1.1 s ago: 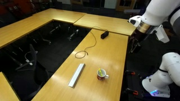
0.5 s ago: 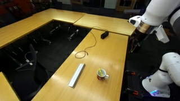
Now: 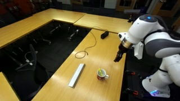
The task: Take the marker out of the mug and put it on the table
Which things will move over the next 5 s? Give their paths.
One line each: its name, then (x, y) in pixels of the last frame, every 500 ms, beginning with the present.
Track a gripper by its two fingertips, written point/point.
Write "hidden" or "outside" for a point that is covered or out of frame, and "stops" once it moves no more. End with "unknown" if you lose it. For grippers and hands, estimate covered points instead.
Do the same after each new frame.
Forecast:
yellow marker: (101, 73) (101, 73) (101, 73) (101, 73) (100, 74) (100, 74) (104, 70) (107, 65) (109, 63) (110, 64) (110, 65)
gripper: (118, 54)/(115, 61) (113, 64)/(109, 71) (110, 67)/(105, 73) (104, 71)/(101, 75) (101, 72)/(98, 75) (101, 73)/(99, 74) (99, 72)/(98, 74) (104, 65)/(104, 67) (110, 62)/(110, 63) (112, 63)/(112, 65) (110, 58)/(109, 63)

